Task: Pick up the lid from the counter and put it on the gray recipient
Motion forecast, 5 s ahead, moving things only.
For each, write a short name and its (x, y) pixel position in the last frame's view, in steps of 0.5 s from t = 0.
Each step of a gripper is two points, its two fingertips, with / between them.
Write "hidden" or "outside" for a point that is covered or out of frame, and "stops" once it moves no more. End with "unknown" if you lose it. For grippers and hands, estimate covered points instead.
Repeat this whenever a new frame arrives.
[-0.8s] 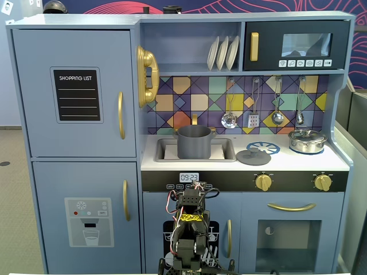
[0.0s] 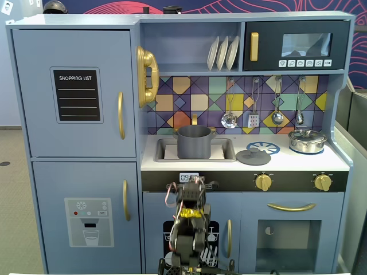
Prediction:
gray pot lid: (253, 156) (253, 156) (253, 156) (254, 156) (254, 156) (254, 156) (254, 153) (241, 141) (210, 121) (196, 125) (195, 126)
black robot gripper: (193, 203)/(197, 204) (218, 179)/(226, 175) (239, 159)/(252, 153) (248, 158)/(258, 156) (250, 156)/(258, 154) (251, 155)/(258, 153) (252, 150)/(257, 149) (239, 138)/(244, 137) (208, 117)/(213, 117) (192, 121)/(198, 121) (192, 122)/(197, 122)

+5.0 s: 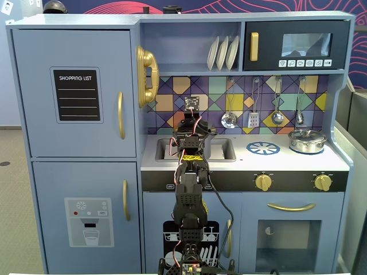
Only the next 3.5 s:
black robot gripper: (192, 122)/(197, 122) (191, 125)/(198, 125) (190, 127)/(204, 126) (188, 133)/(202, 132) (189, 156)/(199, 156) (190, 196)/(196, 196) (191, 210)/(195, 211) (193, 211)/(196, 211)

